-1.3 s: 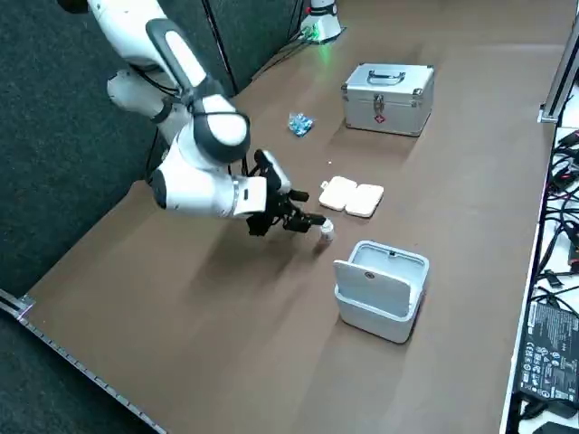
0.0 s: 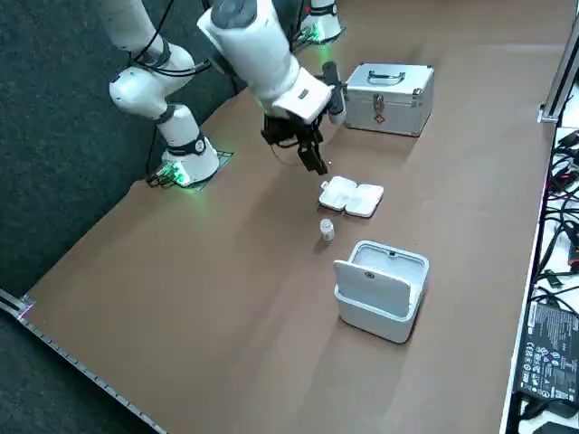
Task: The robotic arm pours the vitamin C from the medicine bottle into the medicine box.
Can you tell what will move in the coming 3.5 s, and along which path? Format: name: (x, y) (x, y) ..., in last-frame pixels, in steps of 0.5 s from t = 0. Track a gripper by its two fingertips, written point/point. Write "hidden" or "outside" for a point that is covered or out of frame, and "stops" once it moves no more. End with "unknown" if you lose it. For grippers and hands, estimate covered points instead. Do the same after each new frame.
black two-finger robot gripper: (323, 173)/(321, 144) (317, 152)/(322, 123) (311, 126)/(323, 99) (308, 93)/(325, 67) (308, 67)/(328, 43) (310, 65)/(330, 41) (311, 68)/(331, 44) (312, 71)/(332, 47)

